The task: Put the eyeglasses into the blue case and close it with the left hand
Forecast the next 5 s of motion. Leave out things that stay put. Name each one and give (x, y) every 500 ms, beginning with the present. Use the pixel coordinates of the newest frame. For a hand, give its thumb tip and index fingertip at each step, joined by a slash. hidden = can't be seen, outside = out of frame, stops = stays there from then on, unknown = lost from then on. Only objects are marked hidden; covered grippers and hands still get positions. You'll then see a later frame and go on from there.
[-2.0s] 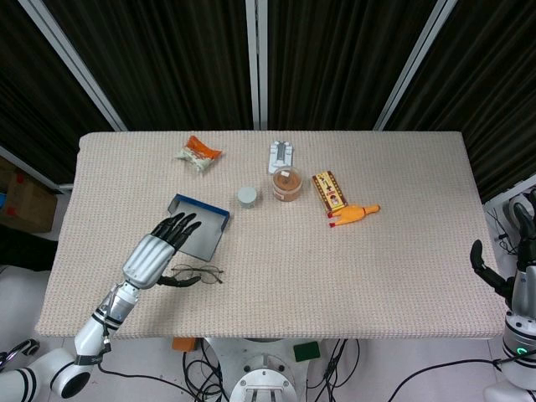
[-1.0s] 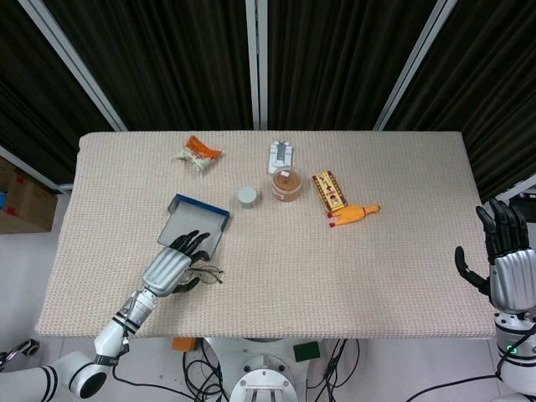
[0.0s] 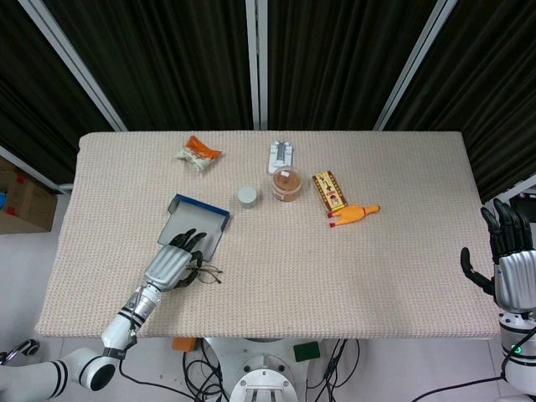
wire-frame eyeglasses: (197, 273) (194, 269) (188, 258) (189, 233) (191, 221) (196, 221) (195, 218) (196, 218) stops
left robot hand: (197, 271)/(199, 265) (194, 266)/(196, 261) (187, 256)/(189, 250) (187, 231)/(190, 226) (191, 218)/(195, 212) (195, 219)/(200, 210) (192, 216)/(200, 205) (188, 221)/(194, 213) (197, 224)/(198, 212) (197, 222)/(198, 211) (188, 231)/(193, 211)

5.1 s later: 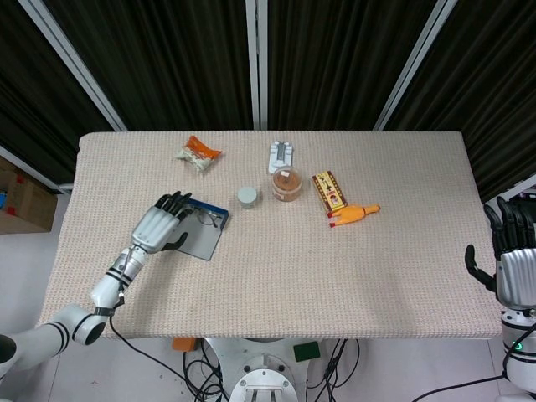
wire-frame eyeglasses: (198, 215) (198, 215) (198, 215) (198, 215) (198, 214) (198, 214) (198, 217) (194, 225) (186, 246) hidden hidden
blue glasses case: (193, 226) (193, 226) (193, 226) (193, 226) (193, 224) (194, 223) (196, 221) (195, 226) (188, 245) (184, 242) (187, 239)
left robot hand: (186, 233)/(192, 211) (179, 256)/(183, 225) (179, 257)/(190, 229) (178, 255)/(192, 232) (180, 250)/(193, 231) (181, 247)/(193, 229) (185, 240)/(194, 226) (186, 239)/(193, 228) (173, 248)/(178, 237) (179, 238)/(188, 225) (185, 233)/(194, 222)
right robot hand: (470, 245)/(486, 205) (463, 245)/(477, 206) stops

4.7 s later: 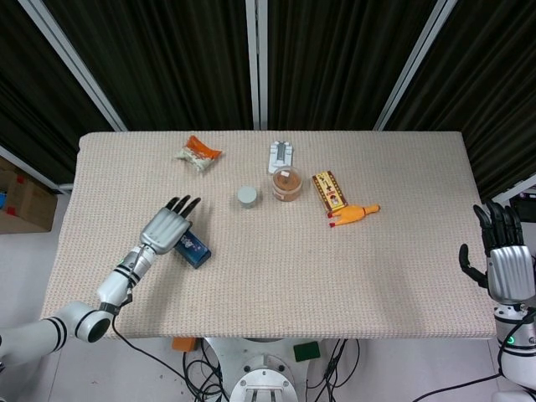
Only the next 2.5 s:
blue glasses case: (184, 241) (189, 237) (192, 235) stops
left robot hand: (182, 235)/(191, 224) (188, 232)/(197, 220) (190, 233)/(211, 205) (189, 233)/(215, 192) (156, 243)/(162, 199) (112, 259)/(93, 215)
right robot hand: (464, 245)/(475, 205) (466, 245)/(478, 206) (469, 245)/(481, 206) (470, 245)/(483, 206) (471, 253)/(483, 213) (472, 265)/(482, 224)

